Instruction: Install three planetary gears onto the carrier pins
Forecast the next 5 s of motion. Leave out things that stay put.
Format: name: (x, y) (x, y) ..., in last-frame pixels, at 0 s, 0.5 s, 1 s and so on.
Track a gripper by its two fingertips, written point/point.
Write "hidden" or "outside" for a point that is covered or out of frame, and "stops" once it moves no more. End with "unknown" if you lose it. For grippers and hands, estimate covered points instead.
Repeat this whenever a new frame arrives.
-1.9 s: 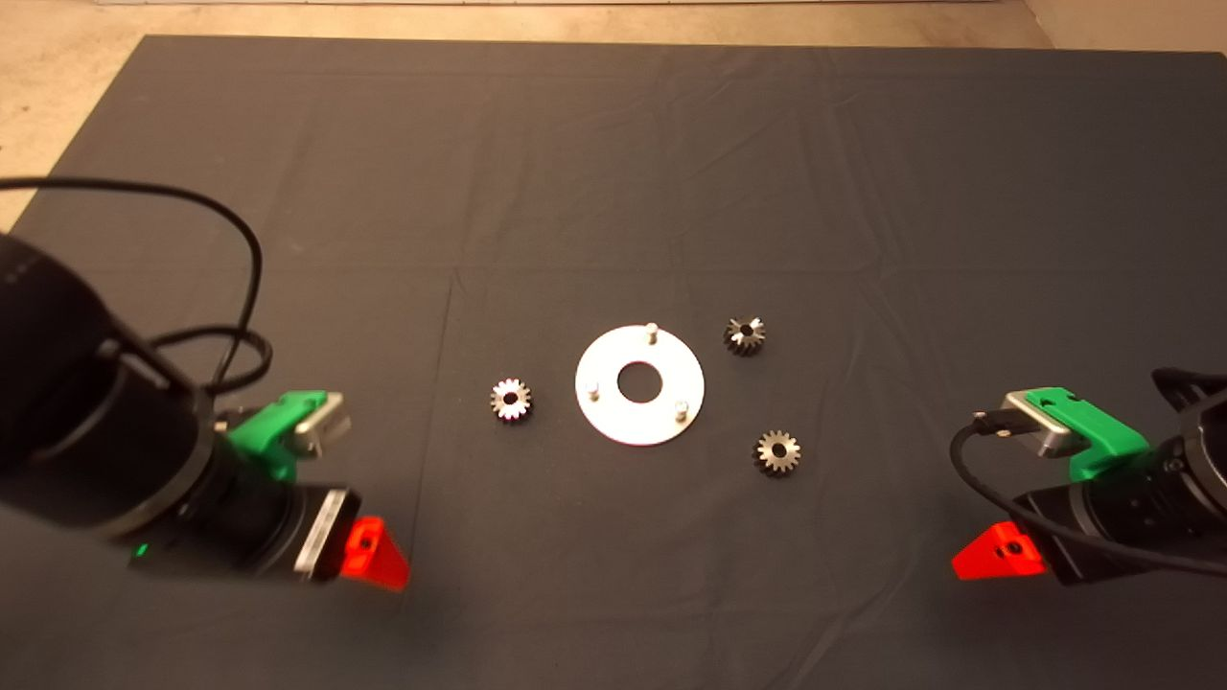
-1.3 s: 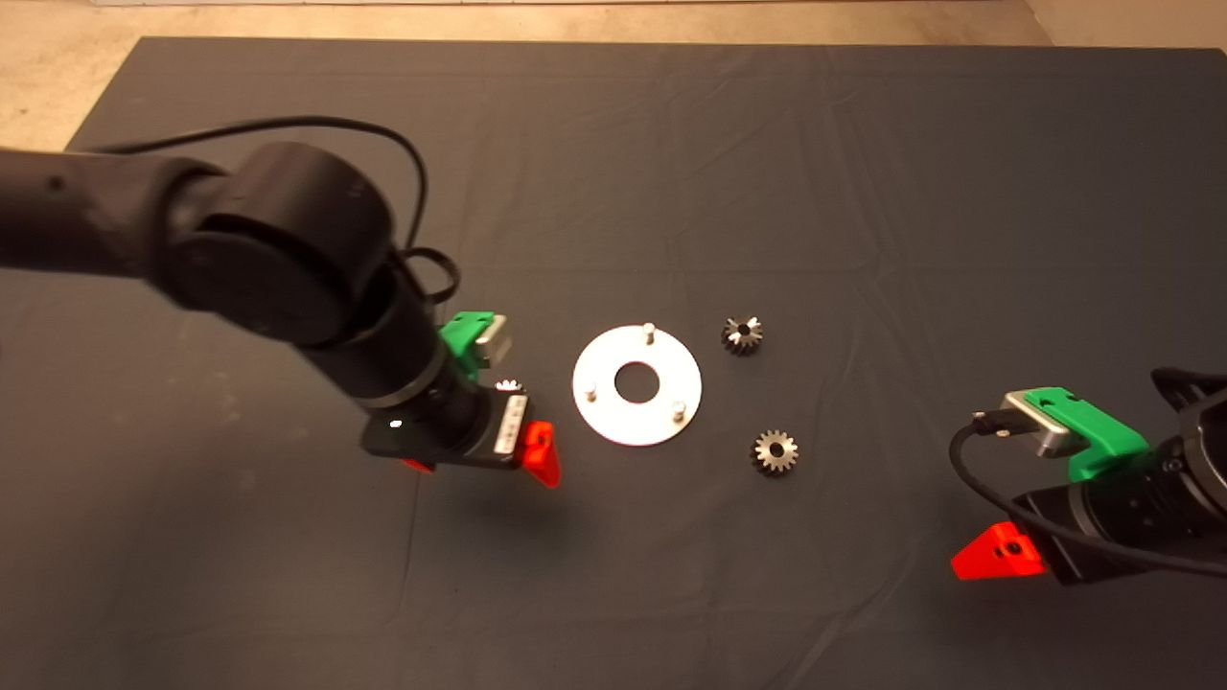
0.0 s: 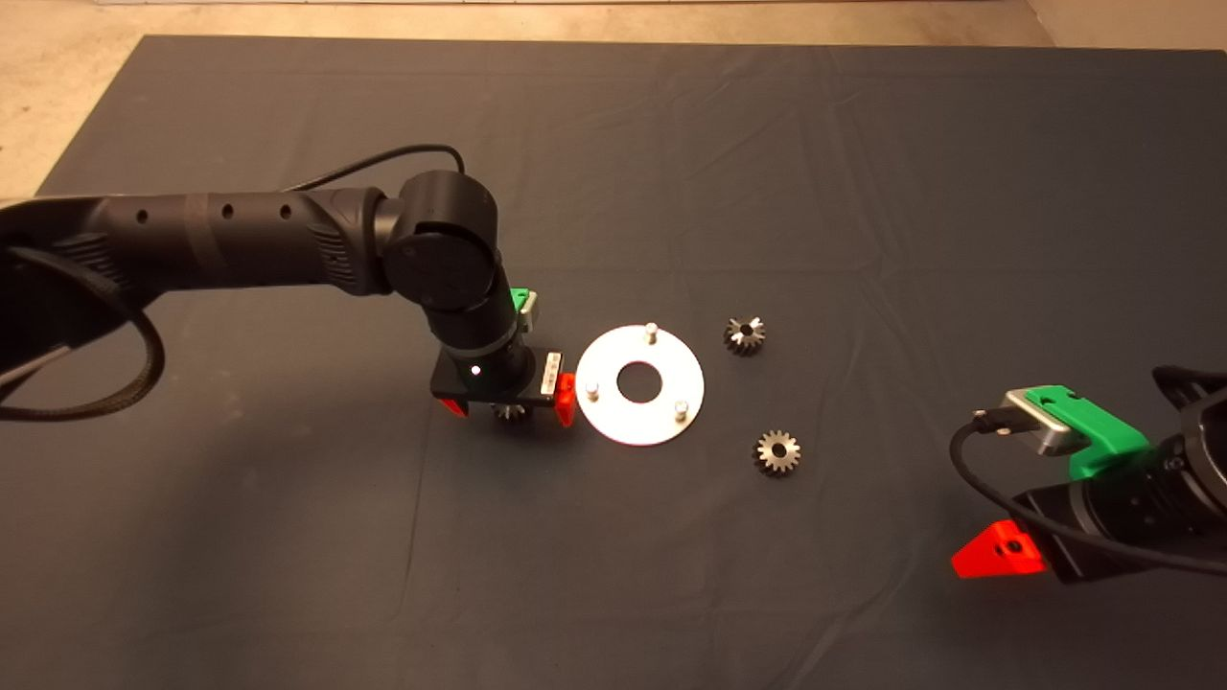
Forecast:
robot's left gripper: (476, 418)/(563, 420) (470, 406)/(555, 409) (472, 410)/(548, 413) (484, 409)/(550, 414) (498, 406)/(556, 411) (500, 405)/(553, 409) (500, 405)/(550, 409) (504, 406)/(542, 409) (503, 404)/(534, 406) stops

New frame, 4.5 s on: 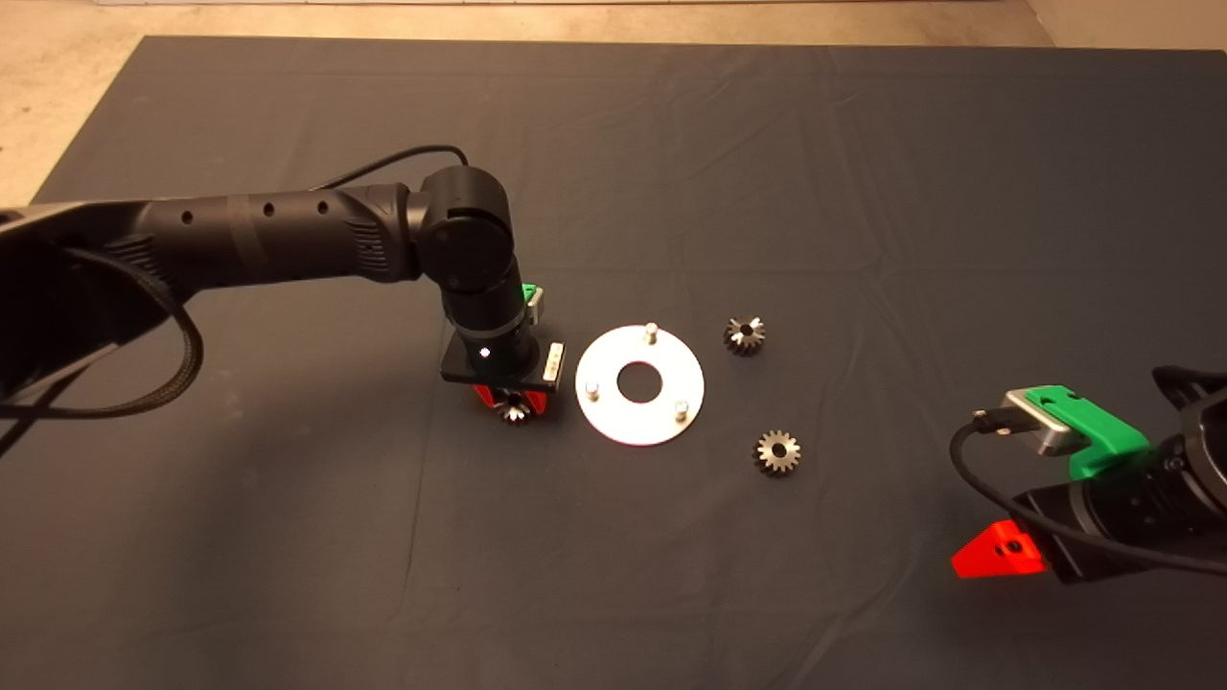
small metal gear: (512, 401) (506, 392) (542, 380) (575, 380) (583, 378) (582, 373) (582, 374) (584, 376) stops
robot's left gripper: (504, 405)/(534, 407) (495, 406)/(525, 408) (535, 386)/(567, 386) (555, 388)/(588, 387) (566, 380)/(599, 379) (571, 378)/(603, 377) (570, 382)/(602, 381) (578, 377)/(610, 376) (576, 383)/(608, 381) stops

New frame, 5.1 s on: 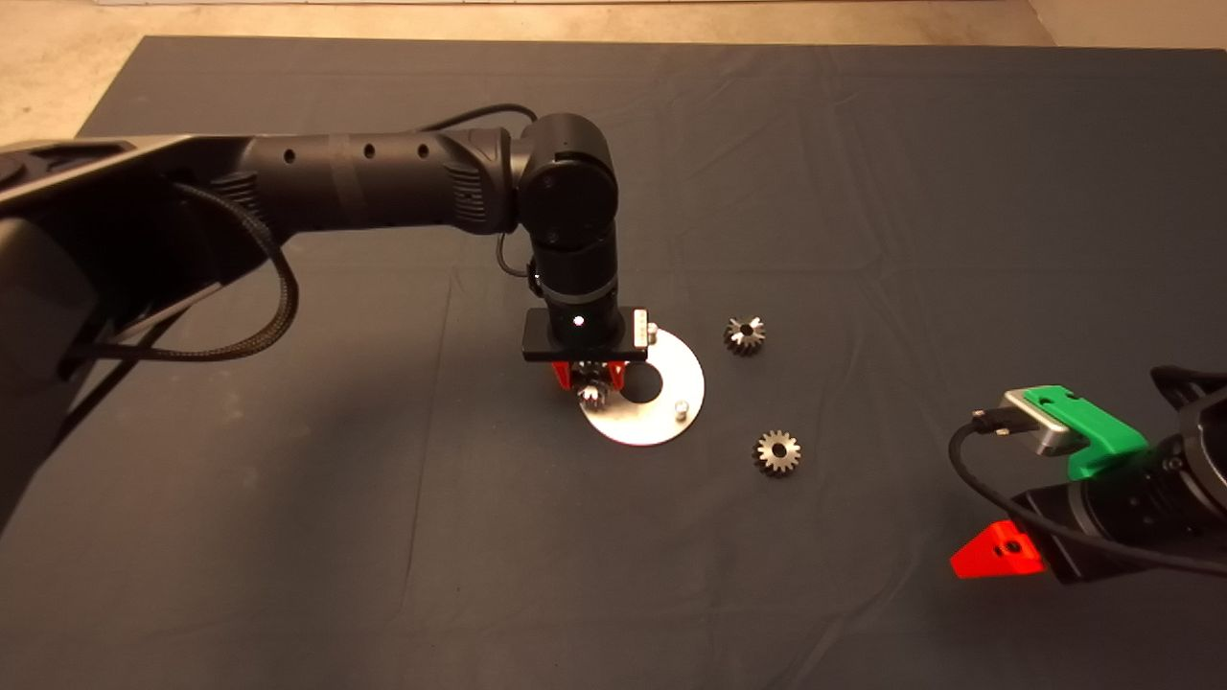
robot's left gripper: (583, 389)/(614, 387) (583, 389)/(614, 387) (581, 389)/(616, 387) (571, 388)/(618, 387) (523, 424)/(582, 429) (381, 531)/(463, 540) (326, 594)/(422, 603) (323, 602)/(419, 612) (323, 603)/(419, 613) (319, 615)/(416, 628) (315, 626)/(413, 642)
robot's right gripper: (967, 568)/(1073, 550) (967, 568)/(1073, 550) (967, 568)/(1073, 550) (967, 568)/(1073, 550) (954, 559)/(1055, 535) (836, 406)/(918, 385) (745, 357)/(815, 336) (717, 356)/(779, 334) (718, 354)/(772, 334) (720, 353)/(771, 334) (726, 342)/(769, 325)

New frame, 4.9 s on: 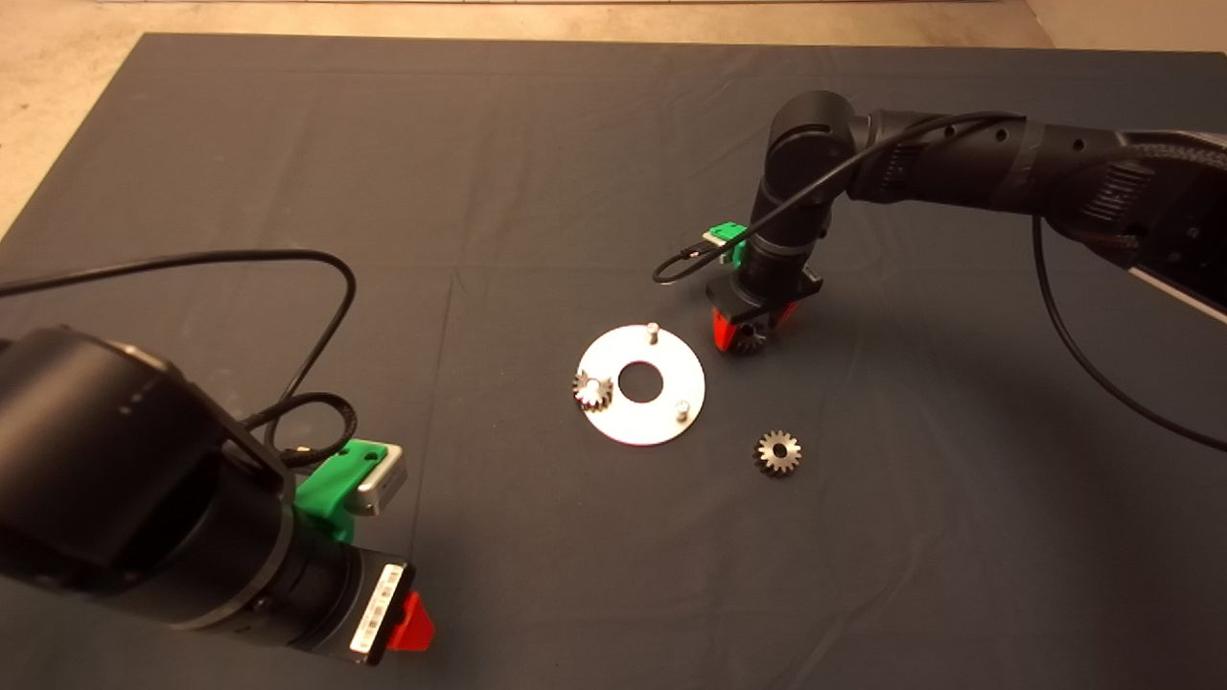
small metal gear: (748, 335) (748, 335) (748, 335) (748, 335) (748, 335) (748, 335) (742, 320) (729, 302) (709, 293) (689, 283) (674, 284)
robot's left gripper: (316, 624)/(413, 640) (313, 631)/(411, 648) (312, 633)/(410, 650) (312, 633)/(410, 650) (312, 633)/(410, 650) (312, 633)/(410, 650) (307, 641)/(406, 659) (303, 647)/(403, 666) stops
robot's right gripper: (726, 344)/(769, 327) (729, 336)/(766, 321) (726, 339)/(762, 323) (729, 338)/(759, 325) (730, 339)/(758, 327) (731, 340)/(758, 329) (732, 342)/(757, 332) (703, 275)/(729, 264) (691, 259)/(717, 249) (667, 272)/(693, 261) (654, 290)/(679, 277)

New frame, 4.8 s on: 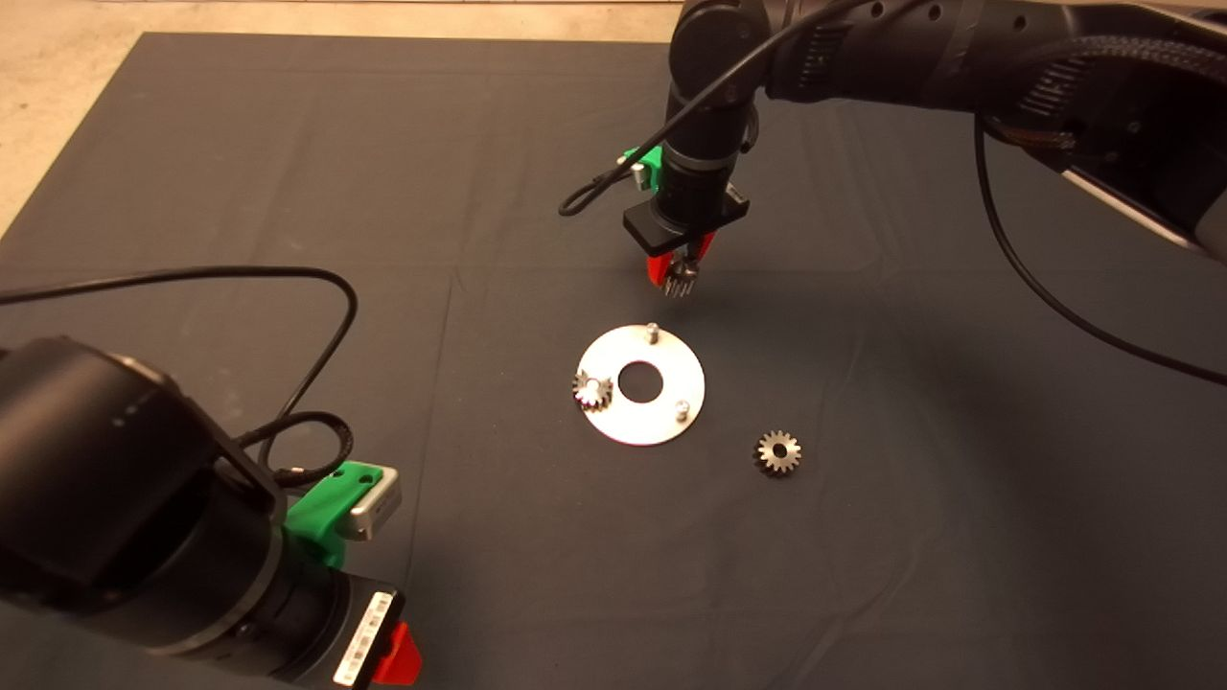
small metal gear: (677, 278) (669, 292) (661, 307) (658, 314) (658, 316) (661, 324) stops
robot's right gripper: (661, 280)/(686, 268) (644, 313)/(668, 298) (642, 317)/(666, 301) (643, 314)/(666, 298) (644, 316)/(666, 299) (647, 323)/(669, 307) stops

